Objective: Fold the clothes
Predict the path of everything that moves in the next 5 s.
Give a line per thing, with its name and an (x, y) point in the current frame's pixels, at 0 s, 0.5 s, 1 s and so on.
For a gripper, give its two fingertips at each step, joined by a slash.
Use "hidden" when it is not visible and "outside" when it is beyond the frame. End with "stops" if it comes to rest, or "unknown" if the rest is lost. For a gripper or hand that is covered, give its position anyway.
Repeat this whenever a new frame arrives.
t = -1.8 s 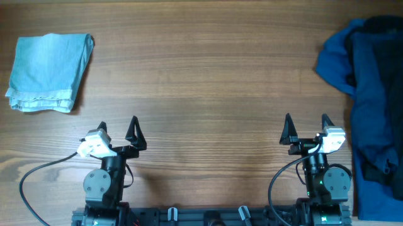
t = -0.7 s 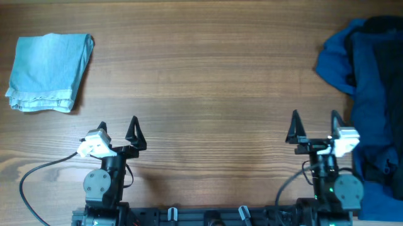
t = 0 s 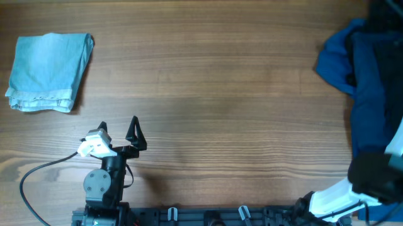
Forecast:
black shorts: (393, 94) (393, 94) (393, 94) (394, 87) (398, 50) (333, 61) (268, 71) (215, 79) stops
robot's left gripper: (105, 122)/(134, 117) (105, 122)/(134, 117) (105, 122)/(134, 117) (105, 122)/(134, 117) (105, 122)/(134, 117) (105, 122)/(134, 117) (105, 122)/(134, 117) (103, 89)/(139, 91) (136, 56)/(165, 55) stops
robot's right gripper: (371, 2)/outside outside outside outside outside (161, 54)/(162, 54) (215, 37)/(244, 32) (266, 44)/(289, 45) (280, 67)/(300, 71) (279, 78)/(292, 83) (285, 64)/(285, 64)

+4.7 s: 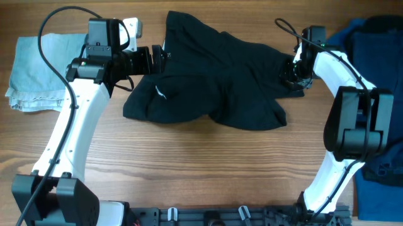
black shorts: (215, 79) (218, 77) (220, 76) stops
robot's left gripper: (137, 58)/(166, 56) (133, 57)/(162, 55) (136, 51)/(164, 49) (132, 57)/(160, 49) (128, 60)/(155, 49) (128, 61)/(154, 50) (110, 71)/(135, 57) (106, 76)/(131, 61) stops
robot's right gripper: (281, 79)/(286, 81) (294, 46)/(294, 46) (305, 22)/(332, 29) (253, 51)/(267, 45) (241, 68)/(256, 66) (250, 70)/(253, 70) (275, 92)/(276, 92) (244, 69)/(258, 72) (257, 79)/(257, 79) (245, 72)/(259, 76) (243, 79)/(243, 79)

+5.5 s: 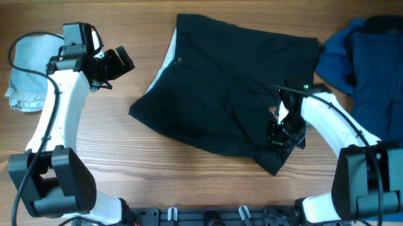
black shorts: (227, 90) (225, 91) (225, 91) (225, 91) (225, 91) (225, 91) (214, 89) (205, 89) stops
robot's left gripper: (106, 77)/(132, 62) (115, 67)/(140, 55) (153, 75)/(170, 73) (162, 75)/(178, 74) (162, 70)/(177, 70) (170, 75)/(170, 75) (153, 74)/(153, 74) (117, 55)/(143, 43) stops
robot's right gripper: (273, 151)/(273, 151) (262, 108)/(291, 116) (294, 94)/(321, 106) (294, 93)/(322, 104) (295, 94)/(321, 103) (295, 93)/(321, 103) (296, 93)/(321, 102) (281, 116)/(300, 125) (282, 119)/(283, 119) (277, 116)/(290, 119) (268, 115)/(283, 118)

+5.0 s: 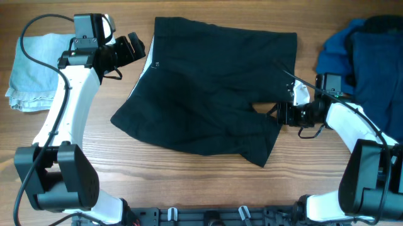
black shorts: (205, 87) (216, 84) (224, 82) stops
robot's left gripper: (117, 58)/(143, 46) (117, 58)/(143, 46) (117, 54)/(143, 43) (155, 54)/(174, 50) (159, 65)/(177, 60) (162, 64)/(175, 61) (169, 61)/(169, 61) (159, 63)/(170, 61) (164, 60)/(175, 58) (166, 63)/(175, 61) (167, 57)/(167, 57)
robot's right gripper: (268, 115)/(283, 118) (283, 109)/(284, 109) (305, 70)/(329, 74) (284, 131)/(284, 131) (287, 134)/(288, 134) (287, 133)/(288, 134) (287, 133)/(288, 133) (287, 132)/(288, 132) (287, 132)/(288, 132) (287, 132)/(288, 132) (288, 126)/(288, 126)

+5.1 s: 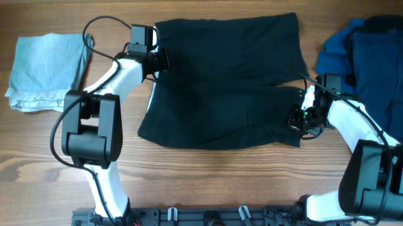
black shorts: (224, 82) (221, 82) (220, 82) (220, 82) (220, 82) (221, 82) (221, 82) (221, 82) (220, 85) (217, 82) (214, 78)
robot's left gripper: (163, 59)/(163, 59) (132, 54)/(161, 47) (105, 109)/(133, 90) (119, 128)/(143, 110) (136, 136)/(155, 122) (145, 123)/(145, 123) (140, 127)/(153, 117) (142, 126)/(152, 118) (144, 121)/(144, 121) (137, 154)/(137, 154) (131, 73)/(131, 73)
robot's right gripper: (288, 126)/(288, 126) (288, 103)/(305, 111) (290, 118)/(309, 129) (283, 130)/(301, 143) (286, 132)/(296, 139) (291, 139)/(291, 139) (279, 137)/(297, 152) (288, 137)/(288, 137) (289, 140)/(289, 140) (300, 145)/(301, 146) (301, 63)/(301, 63)

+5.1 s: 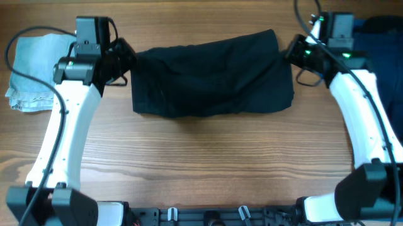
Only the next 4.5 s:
black shorts: (213, 77) (209, 76) (206, 75) (205, 75) (215, 74) (222, 73) (223, 73) (220, 74) (214, 79) (215, 79)
robot's left gripper: (129, 56)/(129, 56) (122, 55)/(125, 53) (125, 50)/(146, 36) (136, 63)/(158, 53) (131, 62)/(155, 52) (164, 65)/(164, 65) (157, 58)/(157, 58) (144, 50)/(144, 50) (158, 57)/(158, 57) (151, 71)/(151, 71)
robot's right gripper: (288, 49)/(288, 49) (266, 38)/(269, 39) (263, 51)/(279, 52) (262, 91)/(278, 93) (294, 86)/(294, 86) (301, 51)/(307, 52) (276, 60)/(276, 60) (269, 94)/(270, 94) (264, 49)/(264, 49) (259, 38)/(260, 39)

